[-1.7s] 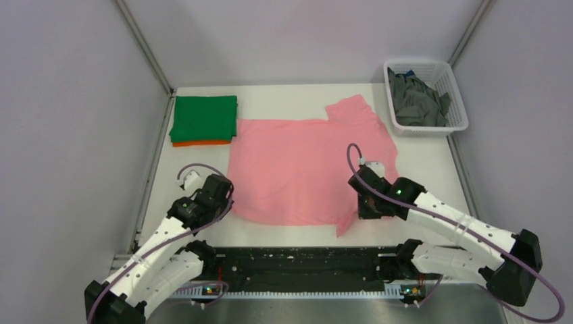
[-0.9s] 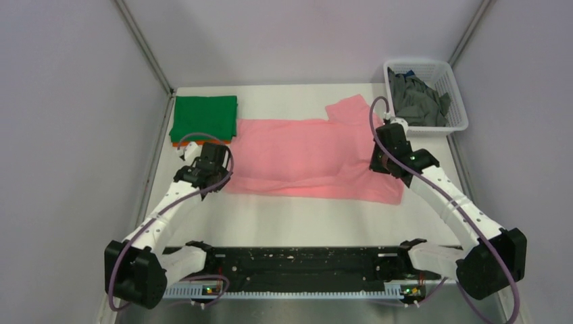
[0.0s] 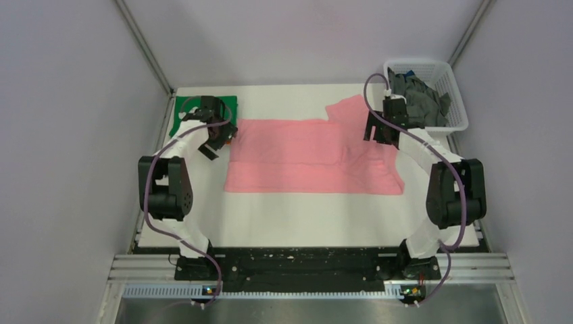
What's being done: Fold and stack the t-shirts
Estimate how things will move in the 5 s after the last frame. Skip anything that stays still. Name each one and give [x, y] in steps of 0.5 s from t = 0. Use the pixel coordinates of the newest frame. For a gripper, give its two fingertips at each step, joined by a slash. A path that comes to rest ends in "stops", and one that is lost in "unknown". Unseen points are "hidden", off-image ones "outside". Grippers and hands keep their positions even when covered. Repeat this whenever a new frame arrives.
pink t-shirt: [315, 154] [315, 154] [316, 164] [318, 186] [318, 195] stops
robot's left gripper: [218, 156]/[233, 138] [241, 170]/[259, 154] [245, 182]/[263, 167] [243, 212]/[262, 196] [239, 223]/[258, 206] [227, 190]/[248, 175] [217, 161]/[232, 151] [220, 161]/[231, 155] [227, 164]/[232, 160] [229, 164]/[229, 164] [232, 165]/[232, 165]
robot's right gripper: [367, 136]/[388, 139] [351, 152]/[374, 155] [346, 179]/[369, 184] [355, 206]/[377, 216] [357, 208]/[379, 219] [361, 182]/[385, 190] [366, 176]/[390, 182] [367, 178]/[393, 184] [367, 178]/[392, 184] [360, 175]/[386, 180] [344, 122]/[364, 125]

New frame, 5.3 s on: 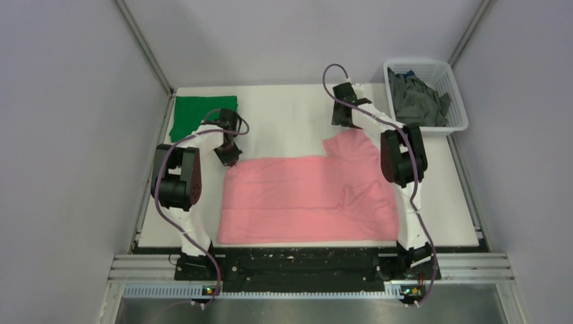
pink t-shirt: [318, 196] [318, 196] [318, 196] [316, 200] [315, 207] [315, 212] stops
robot's left gripper: [233, 165]/[233, 165] [233, 165]/[233, 165] [234, 165]/[234, 165] [233, 170]/[233, 170] [229, 180]/[229, 180] [226, 190]/[226, 190] [209, 208]/[228, 195] [232, 195]/[253, 181] [237, 200]/[258, 187] stops
robot's right gripper: [340, 123]/[358, 126] [347, 131]/[356, 133] [353, 135]/[354, 135] [360, 141]/[360, 141] [373, 162]/[374, 163] [384, 182]/[384, 182] [365, 207]/[380, 212] [351, 191]/[376, 196] [338, 200]/[362, 200] [332, 239]/[354, 236] [333, 223]/[356, 220]

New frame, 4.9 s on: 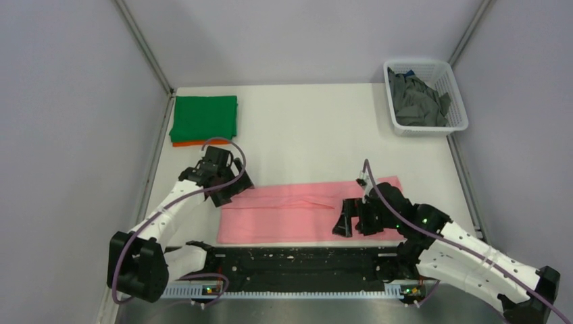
pink t-shirt: [315, 212] [315, 212] [315, 212] [315, 211] [311, 203] [303, 184] [304, 162] stops
robot's left gripper: [231, 200]/[253, 187] [243, 198]/[265, 187] [242, 198]/[264, 187] [242, 200]/[265, 190] [239, 208]/[261, 197] [251, 220]/[273, 208] [293, 212]/[317, 206] [301, 214]/[326, 211] [263, 224]/[288, 219] [268, 229]/[281, 225] [281, 228]/[281, 228]
robot's right gripper: [333, 231]/[355, 227] [341, 203]/[366, 205] [334, 234]/[353, 231] [344, 207]/[367, 212] [354, 186]/[373, 199] [332, 135]/[350, 145] [296, 106]/[313, 110] [291, 107]/[310, 107] [327, 135]/[350, 136] [330, 205]/[350, 207] [330, 229]/[342, 230]

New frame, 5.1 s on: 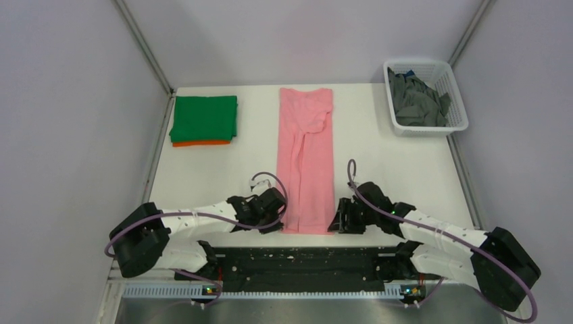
pink t-shirt: [305, 161] [306, 164] [307, 165] [307, 150] [307, 143] [307, 141] [307, 141] [307, 141] [307, 141] [307, 144] [305, 164]
robot's left gripper: [281, 227]/[281, 227] [278, 231]/[278, 231] [287, 222]/[287, 222] [287, 177]/[287, 177] [285, 150]/[285, 150] [286, 145]/[287, 144] [271, 139]/[291, 129] [269, 186]/[287, 178] [284, 183]/[284, 183] [286, 184]/[286, 184] [277, 206]/[277, 206]
robot's right gripper: [329, 229]/[338, 231] [333, 237]/[334, 237] [333, 233]/[333, 233] [334, 187]/[334, 187] [333, 157]/[333, 157] [330, 150]/[331, 150] [328, 132]/[344, 141] [331, 181]/[350, 188] [332, 185]/[343, 189] [333, 188]/[333, 188] [333, 210]/[333, 210]

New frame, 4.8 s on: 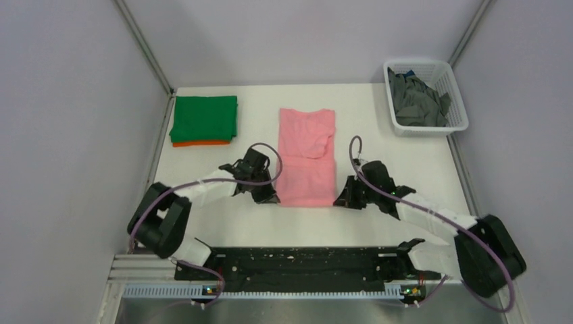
pink t-shirt: [306, 158] [304, 174] [303, 176] [303, 173] [304, 172] [304, 172] [304, 172] [295, 165] [265, 145] [236, 120] [221, 112]
robot's left gripper: [279, 201]/[279, 201] [269, 201]/[269, 201] [269, 170]/[269, 170] [276, 146]/[276, 146] [271, 147]/[283, 142] [263, 154]/[284, 146] [273, 164]/[291, 159] [286, 159]/[286, 159] [244, 129]/[244, 129] [220, 108]/[220, 109] [214, 92]/[214, 92]
robot's right gripper: [334, 203]/[335, 203] [333, 208]/[334, 208] [339, 177]/[339, 177] [341, 157]/[341, 157] [335, 151]/[342, 154] [338, 150]/[357, 156] [346, 160]/[367, 165] [352, 162]/[374, 168] [359, 163]/[382, 169] stops

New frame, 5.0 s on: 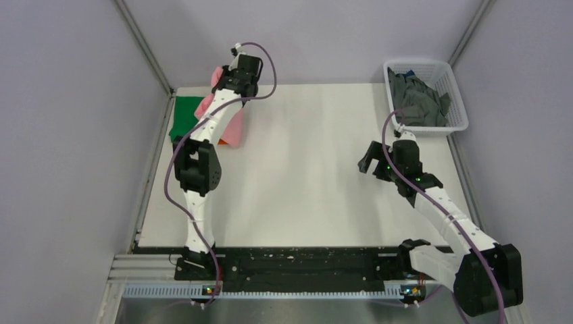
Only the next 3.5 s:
pink t-shirt: [220, 111] [218, 106] [212, 109] [210, 113] [204, 116] stops
robot's left gripper: [213, 92]/[214, 92] [211, 84]/[211, 84] [200, 90]/[200, 90] [188, 98]/[189, 98] [181, 106]/[181, 106] [167, 106]/[190, 103] [186, 105]/[210, 92] [231, 194]/[253, 186]
robot's right gripper: [360, 163]/[384, 170] [365, 159]/[389, 168] [366, 159]/[390, 168] [367, 161]/[391, 170] [367, 162]/[391, 170] [367, 162]/[391, 170] [372, 162]/[396, 171] [376, 173]/[401, 183]

